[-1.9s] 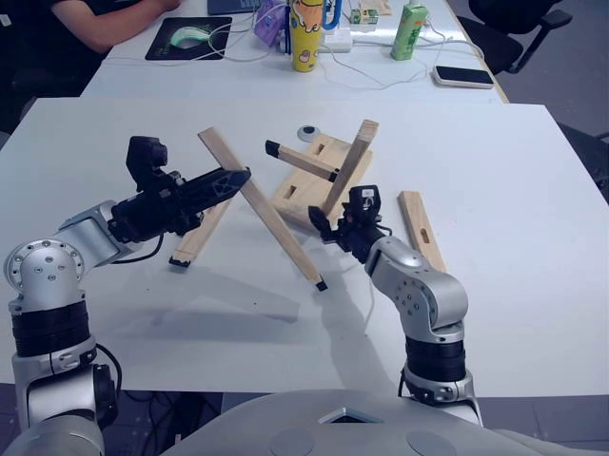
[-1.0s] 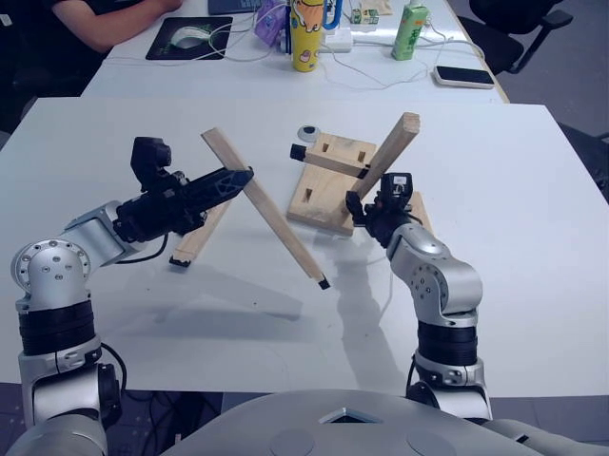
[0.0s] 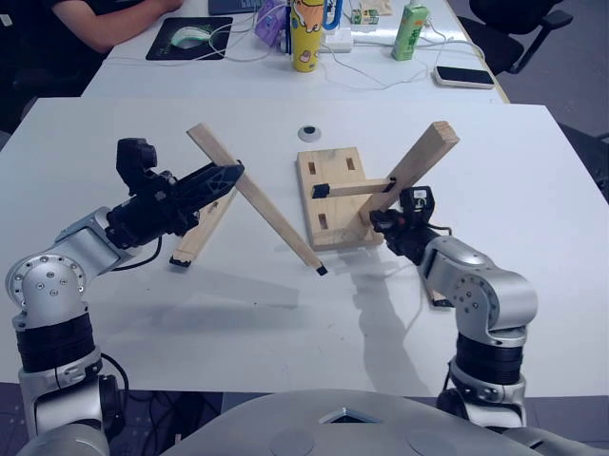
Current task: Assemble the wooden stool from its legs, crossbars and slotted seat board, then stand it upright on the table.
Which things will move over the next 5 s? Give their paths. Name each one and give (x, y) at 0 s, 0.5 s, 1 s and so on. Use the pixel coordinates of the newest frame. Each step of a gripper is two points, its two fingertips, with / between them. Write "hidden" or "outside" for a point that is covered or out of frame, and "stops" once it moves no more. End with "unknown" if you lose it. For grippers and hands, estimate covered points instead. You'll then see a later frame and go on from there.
short wooden crossbar: (354, 187) (360, 190) (360, 190) (360, 190) (360, 190) (360, 191) (357, 190) (358, 189) (361, 189) (363, 188) (366, 185)
long wooden stool leg: (255, 197) (237, 177) (258, 173) (287, 176) (297, 188) (290, 194) (288, 190) (295, 187) (310, 187) (316, 186) (318, 182)
left gripper: (244, 167)/(228, 162) (232, 157)/(211, 148) (259, 158)/(234, 144) (295, 166)/(272, 148) (307, 186)/(287, 164) (290, 198)/(265, 175) (290, 194)/(268, 168) (301, 192)/(283, 165) (320, 191)/(306, 166) (327, 190)/(315, 165) (329, 186)/(317, 161)
right gripper: (371, 213)/(392, 209) (368, 219)/(389, 213) (334, 232)/(356, 225) (333, 227)/(346, 221) (343, 226)/(347, 223) (342, 226)/(346, 223) (335, 226)/(339, 223) (328, 227)/(332, 224) (330, 227)/(333, 225) (326, 220)/(330, 217) (343, 163)/(348, 160)

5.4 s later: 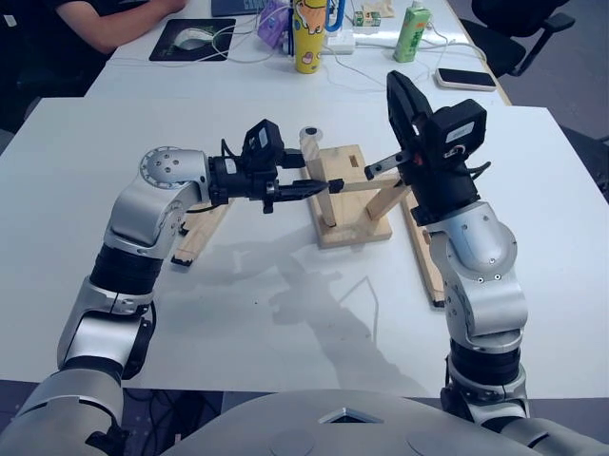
slotted wooden seat board: (347, 196) (347, 196) (346, 197) (346, 198) (344, 199) (343, 199) (342, 199) (342, 199) (342, 199) (339, 198) (325, 193)
long wooden stool leg: (422, 165) (423, 165) (422, 167) (422, 171) (419, 171) (416, 171) (413, 171) (410, 171) (409, 171) (408, 170) (388, 167)
short wooden crossbar: (367, 183) (367, 183) (366, 184) (366, 186) (362, 186) (359, 185) (357, 185) (355, 184) (355, 184) (355, 183) (335, 181)
long wooden stool leg: (318, 180) (318, 180) (317, 180) (316, 181) (313, 179) (309, 177) (308, 177) (307, 176) (306, 176) (307, 178) (287, 173)
left gripper: (329, 184)/(317, 159) (329, 184)/(317, 159) (326, 184)/(314, 159) (326, 184)/(313, 159) (310, 189)/(294, 162) (294, 152)/(265, 128) (283, 84)/(238, 70) (273, 16)/(210, 12) (333, 19)/(255, 0) (293, 31)/(285, 30) (247, 107)/(241, 106)
right gripper: (388, 73)/(395, 70) (328, 162)/(333, 159) (366, 200)/(370, 199) (350, 216)/(355, 213) (342, 221)/(347, 217) (340, 220)/(345, 217) (338, 220)/(343, 217) (336, 220)/(341, 217) (336, 220)/(341, 217) (333, 217)/(338, 213) (313, 207)/(318, 204)

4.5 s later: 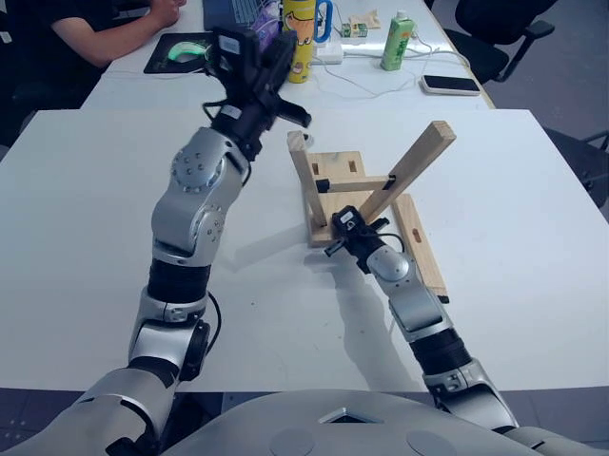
slotted wooden seat board: (339, 198) (325, 193) (320, 185) stops
long wooden stool leg: (408, 170) (388, 167) (379, 158) stops
short wooden crossbar: (355, 183) (335, 181) (326, 171) stops
long wooden stool leg: (307, 178) (287, 173) (275, 161) stops
left gripper: (293, 31)/(285, 30) (247, 107)/(241, 106) (236, 138)/(231, 138) (220, 127)/(214, 128) (255, 114)/(248, 114) (222, 151)/(216, 151) (218, 128)/(212, 129) outside (313, 54)/(308, 51) (331, 107)/(327, 104) (314, 174)/(310, 171)
right gripper: (333, 217)/(338, 213) (313, 207)/(318, 204) (308, 202)/(313, 199) (407, 161)/(413, 159) (424, 106)/(430, 105) (385, 162)/(390, 160) (326, 202)/(330, 199) (313, 202)/(318, 199) (309, 200)/(314, 197) (308, 202)/(312, 199) (340, 203)/(344, 200)

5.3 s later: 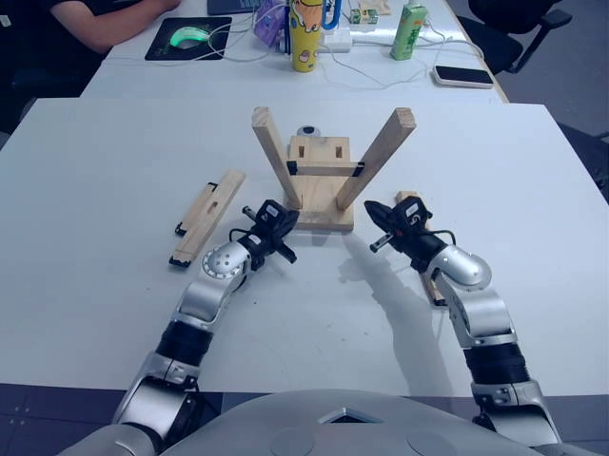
slotted wooden seat board: (319, 183) (319, 183) (321, 183) (324, 189) (327, 197) (324, 218) (319, 244) (316, 244) (309, 243) (302, 242) (309, 233)
long wooden stool leg: (377, 157) (377, 157) (376, 158) (361, 170) (343, 184) (297, 198) (245, 208) (249, 198) (259, 172) (270, 146) (272, 137)
short wooden crossbar: (325, 168) (325, 168) (324, 169) (314, 172) (301, 176) (285, 180) (272, 182) (279, 179) (297, 169) (314, 160) (317, 149)
long wooden stool leg: (277, 157) (277, 157) (275, 155) (269, 151) (262, 147) (267, 144) (282, 143) (295, 145) (326, 148) (357, 150) (362, 138)
left gripper: (299, 214)/(295, 211) (298, 211)/(295, 207) (296, 210)/(293, 207) (290, 215)/(287, 212) (283, 222)/(281, 218) (252, 200)/(249, 196) (218, 204)/(215, 201) (237, 258)/(235, 254) (254, 234)/(253, 230) (272, 210)/(271, 205) (277, 202)/(275, 198)
right gripper: (364, 203)/(367, 200) outside (382, 53)/(387, 49) (356, 95)/(361, 92) (325, 148)/(327, 144) (310, 172)/(312, 169) (335, 179)/(338, 176) (361, 209)/(363, 205) (352, 216)/(354, 212) (343, 223)/(344, 219) (343, 210)/(345, 206)

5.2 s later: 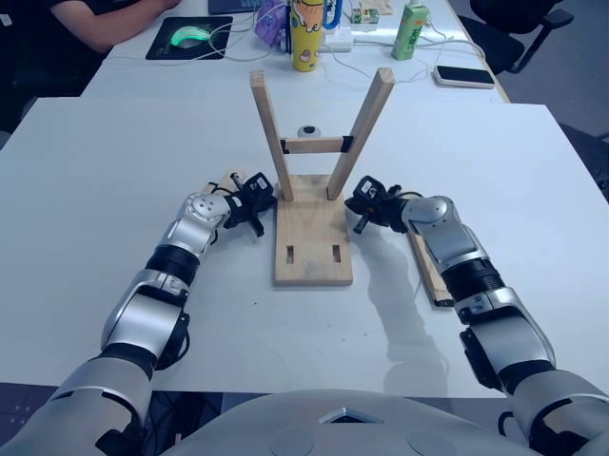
long wooden stool leg: (208, 219) (208, 219) (210, 219) (216, 220) (220, 221) stops
short wooden crossbar: (197, 209) (197, 209) (197, 209) (199, 209) (215, 207) (241, 203) (266, 199) (279, 200) (288, 203) (313, 203) (411, 196)
left gripper: (277, 200)/(275, 197) (223, 175)/(210, 166) (194, 208)/(174, 199) (203, 220)/(185, 208) (219, 223)/(203, 210) (241, 221)/(226, 208) (262, 219)/(249, 205) (276, 219)/(263, 205) (287, 219)/(275, 206) (279, 211)/(257, 193) (271, 208)/(237, 188)
right gripper: (344, 203)/(346, 199) (361, 172)/(368, 167) (340, 195)/(352, 187) (331, 204)/(341, 195) (324, 203)/(334, 197) (320, 197)/(328, 193) (315, 190)/(323, 190) (311, 181)/(320, 179) (306, 171)/(317, 167) (327, 171)/(339, 166) (427, 164)/(440, 160)

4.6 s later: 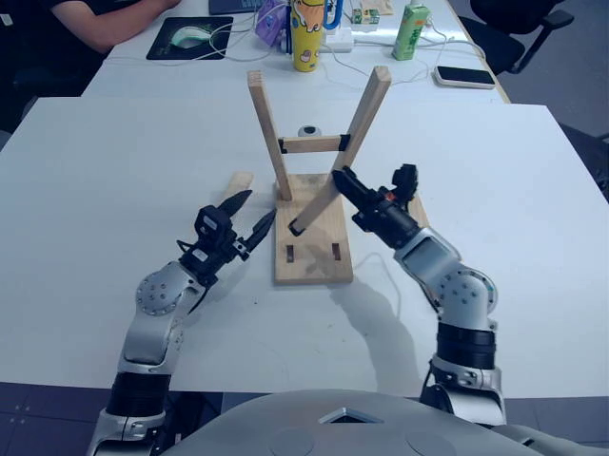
short wooden crossbar: (319, 202) (434, 194) (442, 210) (442, 218) (437, 218) (436, 214) (437, 212) (440, 214) (427, 209) (435, 210) (441, 208)
left gripper: (276, 209)/(252, 190) (269, 208)/(233, 188) (270, 209)/(234, 190) (269, 210)/(233, 192) (269, 210)/(232, 191) (271, 211)/(235, 191) (275, 217)/(240, 198) (274, 213)/(239, 196) (275, 212)/(240, 195) (275, 219)/(240, 203) (271, 229)/(236, 215)
right gripper: (332, 171)/(344, 166) (450, 162)/(464, 159) (455, 181)/(468, 176) (453, 191)/(465, 186) (444, 193)/(458, 188) (438, 184)/(458, 177) (463, 97)/(486, 96) (449, 144)/(455, 143) (426, 135)/(432, 134) (351, 186)/(356, 183) (390, 246)/(407, 237)

